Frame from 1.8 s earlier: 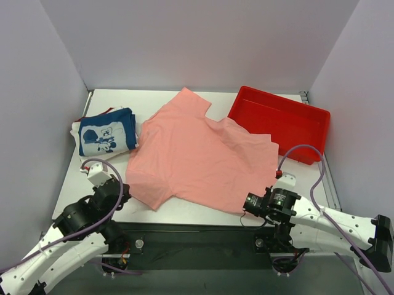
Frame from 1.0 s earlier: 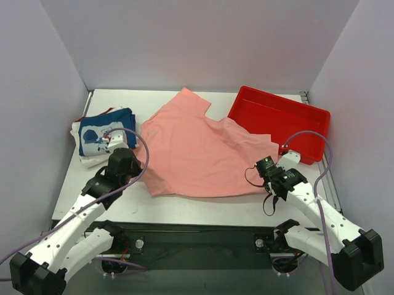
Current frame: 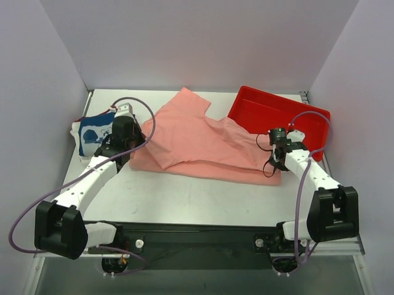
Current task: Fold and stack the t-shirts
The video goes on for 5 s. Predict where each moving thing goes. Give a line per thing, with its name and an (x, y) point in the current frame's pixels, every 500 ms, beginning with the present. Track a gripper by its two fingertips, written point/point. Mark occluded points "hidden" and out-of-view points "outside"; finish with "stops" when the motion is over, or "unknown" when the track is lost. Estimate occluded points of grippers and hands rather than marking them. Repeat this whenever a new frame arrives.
salmon pink t-shirt: (198, 145) (198, 144) (198, 144) (198, 144) (198, 144) (199, 153) (199, 165) (199, 170) stops
robot's left gripper: (143, 136)/(143, 136) (147, 128)/(147, 128) (142, 125)/(159, 121) (157, 148)/(173, 144) (158, 154)/(172, 150) (154, 162)/(167, 156) (149, 175)/(163, 168) (150, 186)/(166, 183) (154, 187)/(164, 185) (161, 185)/(161, 185) (162, 183)/(164, 182)
robot's right gripper: (278, 166)/(280, 167) (278, 164)/(280, 165) (269, 148)/(286, 157) (240, 163)/(255, 169) (239, 163)/(252, 170) (235, 178)/(249, 185) (237, 190)/(251, 198) (241, 197)/(256, 204) (242, 195)/(258, 200) stops

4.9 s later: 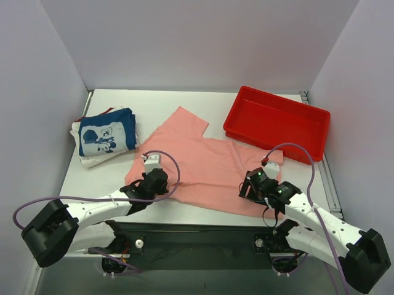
robot's left gripper: (162, 182)/(165, 182) (162, 183)/(162, 183) (171, 176)/(171, 176) (179, 171)/(179, 171) (179, 167)/(189, 168) (161, 159)/(176, 158) (146, 174)/(153, 173) (147, 177)/(153, 176) (149, 178)/(151, 178) (151, 173)/(151, 173) (152, 166)/(152, 166)
robot's right gripper: (242, 193)/(257, 198) (241, 193)/(257, 198) (241, 193)/(257, 198) (240, 191)/(256, 196) (239, 190)/(255, 195) (234, 189)/(250, 193) (228, 189)/(244, 192) stops

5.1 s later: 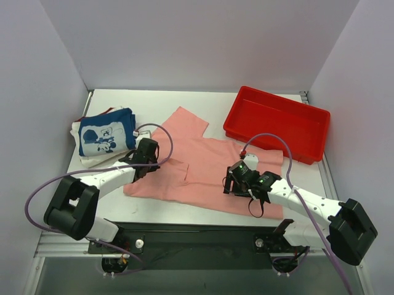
salmon pink t-shirt: (200, 170) (200, 170) (200, 170) (198, 174) (197, 179) stops
robot's left gripper: (153, 165)/(153, 165) (147, 157)/(159, 154) (155, 160)/(172, 158) (155, 176)/(171, 172) (150, 184)/(165, 178) (143, 187)/(160, 181) (151, 151)/(169, 148) (157, 126)/(175, 123) (161, 118)/(179, 116) (165, 117)/(181, 116) (165, 114)/(180, 113)
robot's right gripper: (225, 189)/(242, 192) (225, 188)/(241, 190) (224, 180)/(241, 181) (223, 185)/(239, 186) (221, 192)/(237, 194) (228, 188)/(246, 190) (265, 159)/(282, 169) (273, 167)/(284, 174) (274, 164)/(280, 168) (276, 167)/(277, 168) (275, 166)/(277, 168)

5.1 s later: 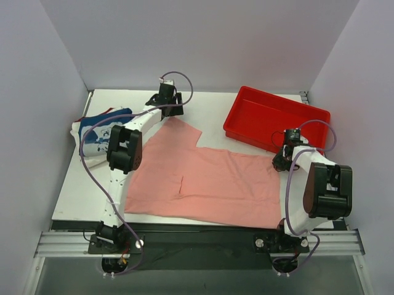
robot's left gripper: (166, 113)/(180, 112) (167, 117)/(175, 117) (171, 117)/(171, 117) (174, 117)/(174, 117) (172, 102)/(172, 102) (173, 98)/(173, 98) (159, 126)/(159, 126) (146, 144)/(146, 144) (141, 157)/(141, 157) (136, 161)/(136, 161) (138, 165)/(138, 165)
robot's right gripper: (275, 166)/(277, 168) (275, 166)/(277, 168) (275, 166)/(277, 168) (277, 164)/(279, 165) (278, 161)/(280, 163) (279, 155)/(281, 156) (279, 163)/(281, 164) (282, 175)/(284, 176) (284, 177)/(286, 179) (277, 175)/(291, 185) (276, 176)/(285, 183)

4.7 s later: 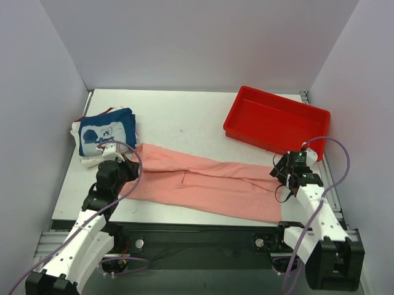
robot's left gripper: (137, 163)/(137, 163) (139, 165)/(139, 165) (139, 165)/(139, 165) (136, 164)/(136, 164) (129, 163)/(129, 163) (128, 164)/(128, 164) (130, 166)/(130, 166) (132, 169)/(132, 169) (137, 173)/(137, 173) (136, 177)/(136, 177) (135, 180)/(135, 180)
robot's right gripper: (275, 174)/(288, 183) (277, 175)/(286, 182) (279, 178)/(281, 179) (282, 171)/(283, 173) (283, 177)/(285, 178) (278, 180)/(285, 185) (263, 177)/(273, 182) (253, 189)/(263, 194) (221, 168)/(232, 170) (174, 164)/(183, 163) (161, 167)/(169, 165)

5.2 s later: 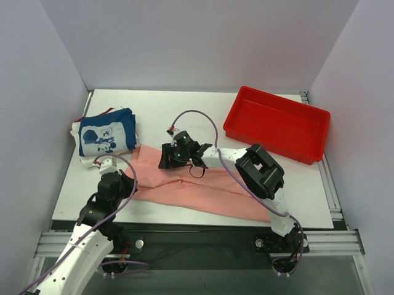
robot's left gripper: (135, 181)/(135, 181) (136, 181)/(136, 181) (136, 183)/(136, 183) (134, 189)/(145, 184) (130, 185)/(144, 179) (135, 176)/(151, 171) (152, 173)/(167, 170) (164, 183)/(178, 181) (170, 189)/(184, 188) (175, 194)/(190, 195) (158, 179)/(175, 176)
robot's right gripper: (159, 167)/(167, 166) (159, 171)/(163, 170) (161, 176)/(165, 175) (163, 180)/(167, 179) (163, 190)/(168, 188) (173, 191)/(179, 187) (195, 173)/(203, 172) (211, 174)/(219, 174) (213, 175)/(221, 175) (215, 175)/(223, 176) (218, 173)/(228, 174)

